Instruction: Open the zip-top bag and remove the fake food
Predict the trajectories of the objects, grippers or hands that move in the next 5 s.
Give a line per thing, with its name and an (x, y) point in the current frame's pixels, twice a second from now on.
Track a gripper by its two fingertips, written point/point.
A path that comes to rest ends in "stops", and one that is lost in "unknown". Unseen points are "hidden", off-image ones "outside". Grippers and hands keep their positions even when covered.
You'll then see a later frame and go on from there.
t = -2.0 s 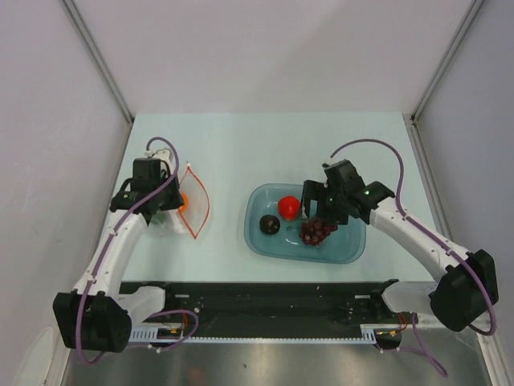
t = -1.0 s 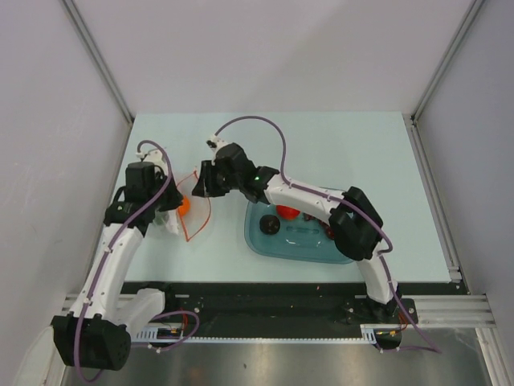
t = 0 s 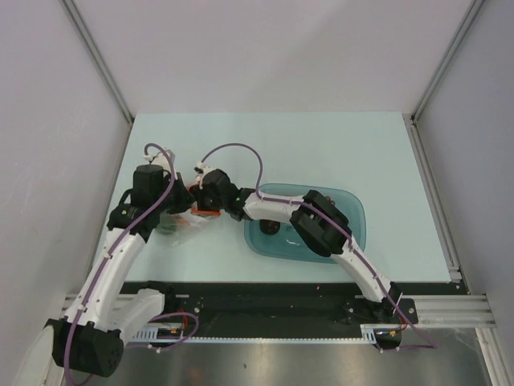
fake orange: hidden hidden hidden (191, 213) (224, 211) (271, 215) (284, 240) (294, 245) stops
robot's left gripper: (194, 198)/(194, 198) (196, 203)/(196, 203) (194, 206)/(194, 206) (182, 210)/(182, 210) (178, 212)/(178, 212) (178, 211)/(178, 211) (180, 211)/(180, 211) (182, 211)/(182, 211) (182, 204)/(182, 204) (184, 207)/(184, 207) (186, 206)/(186, 206)
robot's right gripper: (178, 216)/(197, 213) (169, 207)/(189, 206) (174, 210)/(181, 210) (184, 204)/(192, 205) (208, 196)/(218, 196) (274, 210)/(285, 209) (279, 233)/(295, 231) (268, 226)/(289, 224) (216, 214)/(225, 212) (201, 212)/(213, 209) (200, 204)/(203, 203)

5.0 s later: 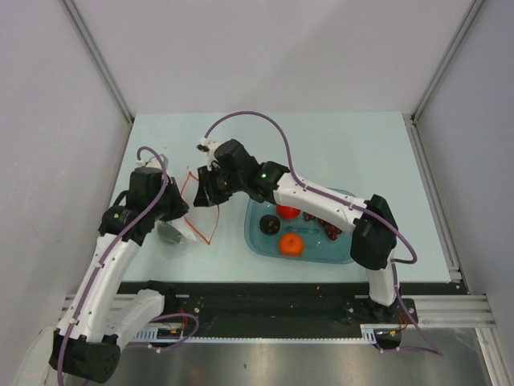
clear zip-top bag with orange zipper: (182, 211) (187, 222) (198, 225) (194, 238) (193, 249) (191, 253) (192, 252) (205, 231) (207, 226) (210, 234) (204, 233)
fake green lime: (169, 232) (173, 237) (191, 244) (195, 259) (197, 267) (197, 273) (199, 265) hidden hidden (219, 207) (223, 205)
fake red apple: hidden (169, 212) (180, 221) (177, 240) (174, 250) (175, 256) (175, 253) (190, 235) (192, 232) (190, 239) (184, 244)
robot's left gripper: (187, 206)/(187, 206) (197, 202)/(197, 202) (211, 195)/(211, 195) (216, 201)/(216, 201) (205, 209)/(205, 209) (203, 217)/(203, 217) (203, 213)/(203, 213) (193, 203)/(193, 203) (200, 200)/(200, 200) (209, 210)/(209, 210) (201, 213)/(201, 213)
robot's right gripper: (196, 204)/(199, 203) (195, 229)/(199, 227) (190, 235)/(201, 231) (187, 248)/(201, 242) (187, 265)/(200, 257) (190, 275)/(202, 266) (192, 266)/(202, 260) (203, 217)/(216, 214) (197, 207)/(212, 208) (207, 204)/(223, 211) (211, 200)/(228, 205)

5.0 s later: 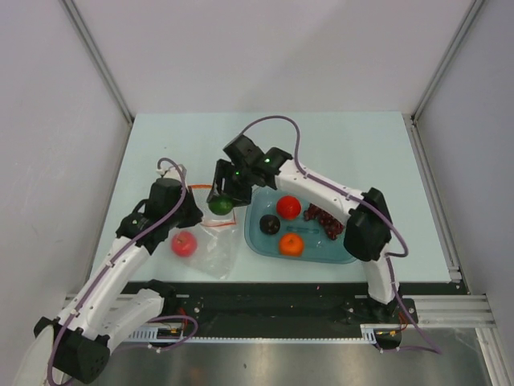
clear zip-top bag with orange zipper: (205, 233) (194, 228) (182, 205) (192, 206) (195, 208) (195, 211) (193, 216) (196, 225) (198, 219) (195, 222) (196, 225)
fake green lime: (220, 204) (296, 219) (317, 244) stops
fake red apple: (184, 244) (174, 242) (170, 207) (178, 206) (180, 207) (180, 209) (177, 213) (173, 226) (199, 230) (190, 234) (194, 231)
robot's left gripper: (201, 213)/(201, 213) (185, 204)/(185, 204) (164, 190)/(164, 190) (187, 188)/(187, 188) (193, 189)/(193, 189) (197, 191)/(197, 191) (198, 192)/(198, 192) (210, 192)/(210, 192) (217, 178)/(217, 178) (208, 183)/(208, 183) (205, 189)/(205, 189)
robot's right gripper: (211, 200)/(228, 205) (285, 218)/(303, 218) (297, 229)/(323, 228) (265, 202)/(285, 202) (203, 186)/(205, 186) (198, 200)/(198, 200) (188, 201)/(188, 201) (186, 213)/(191, 214) (182, 218)/(193, 219) (184, 230)/(200, 227) (184, 232)/(196, 231)

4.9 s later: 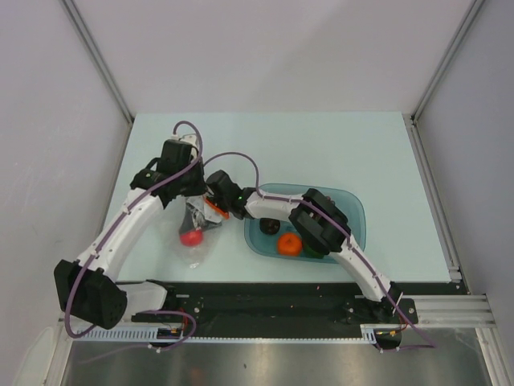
clear zip-top bag with orange zipper: (195, 226) (200, 222) (202, 216) (212, 210) (214, 200) (207, 192) (207, 194) (190, 174) (194, 155) stops
fake red apple: (191, 235) (204, 218) (202, 203) (206, 195) (203, 178) (193, 169) (206, 183) (215, 179) (215, 176) (206, 172) (271, 191)
robot's left gripper: (207, 188)/(207, 188) (197, 198)/(197, 198) (198, 204)/(198, 204) (192, 200)/(192, 200) (200, 195)/(200, 195) (203, 190)/(203, 190) (197, 198)/(197, 198) (184, 182)/(184, 182) (189, 160)/(189, 160) (180, 163)/(180, 163) (172, 155)/(172, 155)
robot's right gripper: (182, 234)/(197, 232) (194, 217)/(208, 219) (194, 204)/(209, 207) (198, 192)/(214, 197) (192, 172)/(207, 183) (182, 160)/(193, 175) (197, 176)/(212, 186) (207, 174)/(222, 178) (208, 169)/(218, 178) (193, 161)/(202, 171) (265, 188)/(280, 191)

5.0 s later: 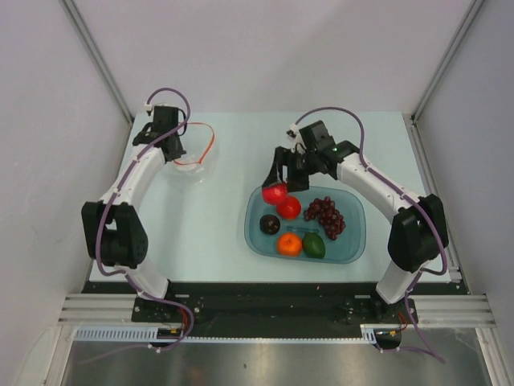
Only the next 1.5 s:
fake green lime: (314, 245) (320, 246) (325, 247) (325, 247)
fake red apple: (274, 192) (291, 208) (307, 221) (307, 221)
robot's left gripper: (172, 155)/(172, 155) (156, 152)/(182, 146) (211, 178)/(238, 176) (205, 181)/(226, 186)
robot's right gripper: (265, 188)/(281, 191) (292, 221)/(311, 220) (294, 216)/(321, 214) (327, 196)/(356, 200)

